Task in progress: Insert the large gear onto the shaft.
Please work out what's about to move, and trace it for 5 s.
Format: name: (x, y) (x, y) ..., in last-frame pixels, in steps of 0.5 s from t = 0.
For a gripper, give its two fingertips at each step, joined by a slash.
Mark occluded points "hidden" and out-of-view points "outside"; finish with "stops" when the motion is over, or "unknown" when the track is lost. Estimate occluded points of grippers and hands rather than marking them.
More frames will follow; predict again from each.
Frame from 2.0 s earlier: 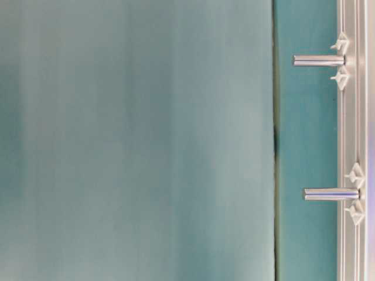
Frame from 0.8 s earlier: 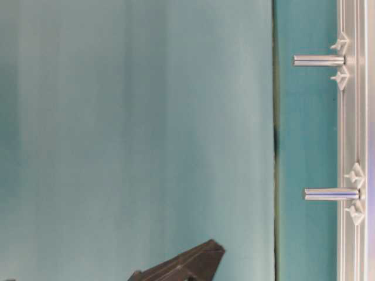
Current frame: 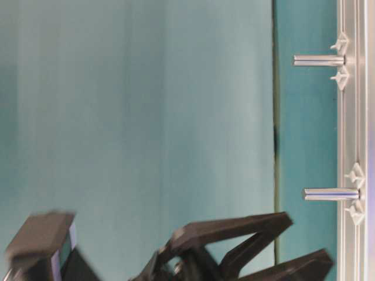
robot's left gripper: (268, 207)/(309, 258) (347, 189)/outside outside outside outside outside outside outside outside outside (256, 116)/(284, 131)

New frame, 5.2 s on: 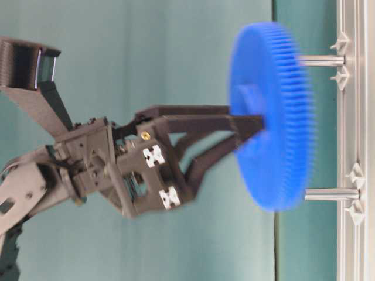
large blue gear: (272, 117) (259, 83) (279, 63) (292, 49) (294, 47) (296, 51) (298, 53) (299, 56) (298, 56) stops
robot's left gripper: (222, 100)/(243, 109) (211, 67)/(235, 74) (238, 47)/(265, 47) (247, 36)/(274, 33) (250, 43)/(276, 38) (261, 51)/(289, 49) (252, 54)/(278, 51) (257, 48)/(285, 45) (261, 50)/(288, 44) (256, 61)/(281, 55) (258, 65)/(283, 59)

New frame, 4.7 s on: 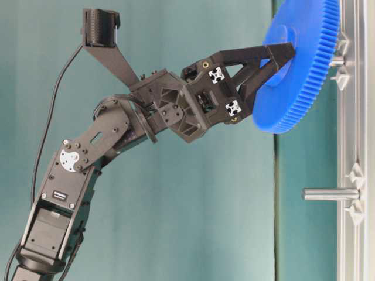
large blue gear: (296, 57) (296, 58) (295, 60) (290, 62) (295, 60) (296, 58) (295, 58) (294, 58) (306, 59) (322, 60) (335, 60)
robot's left gripper: (257, 62)/(282, 56) (259, 67)/(284, 62) (254, 67)/(280, 62) (241, 62)/(266, 54) (253, 55)/(281, 48) (253, 44)/(281, 35) (253, 50)/(280, 43) (249, 51)/(275, 44) (252, 47)/(280, 40) (247, 38)/(275, 31) (235, 63)/(258, 59)

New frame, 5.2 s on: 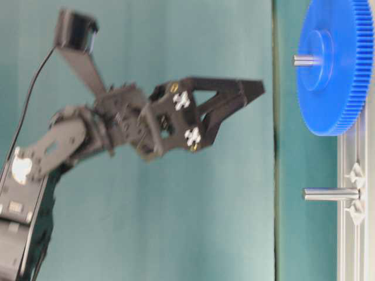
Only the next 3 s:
robot's left gripper: (228, 75)/(251, 73) (198, 135)/(213, 137) (178, 181)/(189, 194) (155, 239)/(163, 263) outside outside outside

